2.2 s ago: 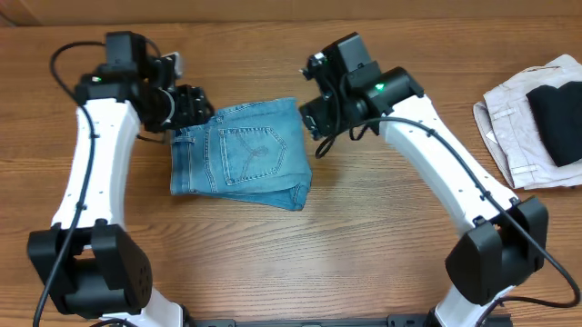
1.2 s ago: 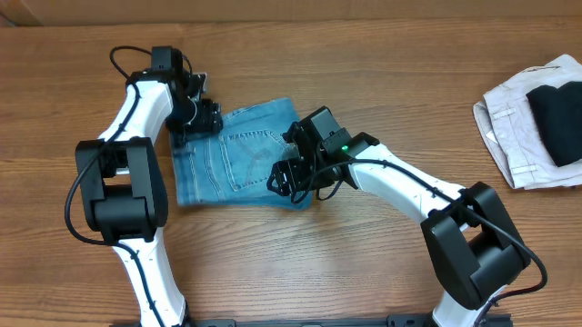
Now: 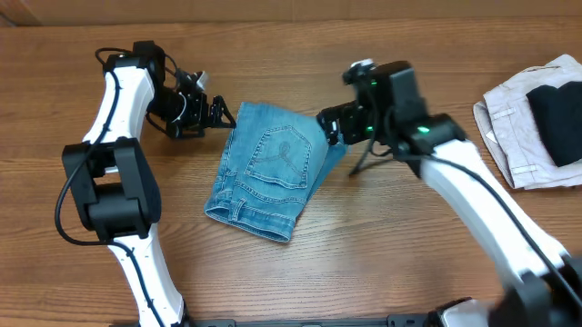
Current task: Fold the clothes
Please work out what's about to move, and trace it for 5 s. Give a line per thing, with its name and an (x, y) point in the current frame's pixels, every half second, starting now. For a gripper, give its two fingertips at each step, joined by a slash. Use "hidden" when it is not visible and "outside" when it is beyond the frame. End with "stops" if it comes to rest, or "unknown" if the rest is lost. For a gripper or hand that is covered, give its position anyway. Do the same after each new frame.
folded blue denim shorts: (271, 170) (271, 170) (271, 170) (269, 171) (268, 172) (268, 172) (324, 124) (464, 104) (565, 101) (571, 103) (576, 103)
robot's left gripper: (204, 132)/(234, 123) (215, 139)/(246, 133) (239, 144)/(269, 141) (242, 144)/(267, 142) (241, 144)/(267, 142) (240, 145)/(264, 144) (212, 96)/(240, 97) (214, 104)/(241, 104) (232, 106)/(259, 109) (234, 107)/(261, 111) (228, 106)/(264, 112)
robot's right gripper: (321, 119)/(361, 106) (359, 124)/(403, 116) (333, 152)/(368, 157) (315, 162)/(347, 171) (285, 157)/(314, 164) (301, 162)/(304, 163) (350, 126)/(353, 127) (553, 17)/(558, 19) outside outside outside

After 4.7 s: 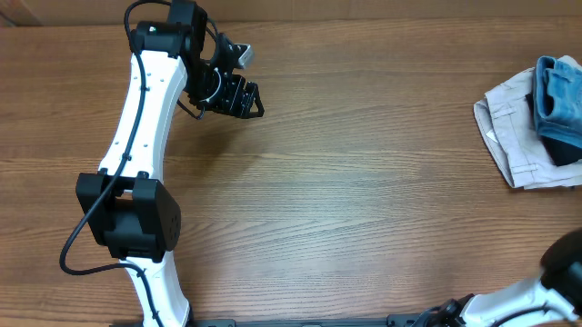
robot's left gripper: (232, 107)/(260, 111) (216, 107)/(256, 109) (158, 129)/(200, 114) (158, 154)/(202, 143) (139, 182)/(190, 177) (145, 224)/(196, 218) (146, 227)/(196, 221) (147, 227)/(197, 221) (147, 228)/(197, 221) (150, 227)/(200, 222) (162, 221)/(210, 221)
robot's right gripper: outside (510, 34)/(558, 60) (395, 78)/(443, 83) (405, 116)/(455, 124) (422, 195)/(472, 201) (422, 218)/(471, 224) (427, 218)/(477, 224) (416, 182)/(467, 177) (403, 189)/(452, 181) stops

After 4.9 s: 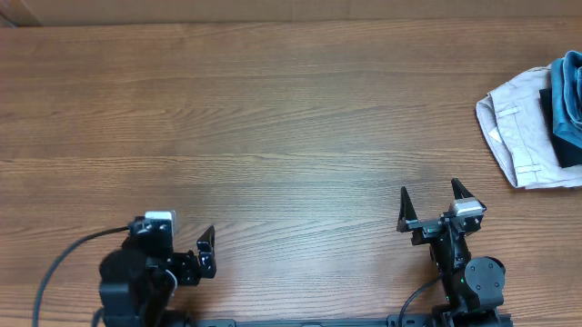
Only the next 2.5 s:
robot's left gripper: (160, 226)/(209, 226) (164, 186)/(212, 191) (170, 187)/(219, 196) stops

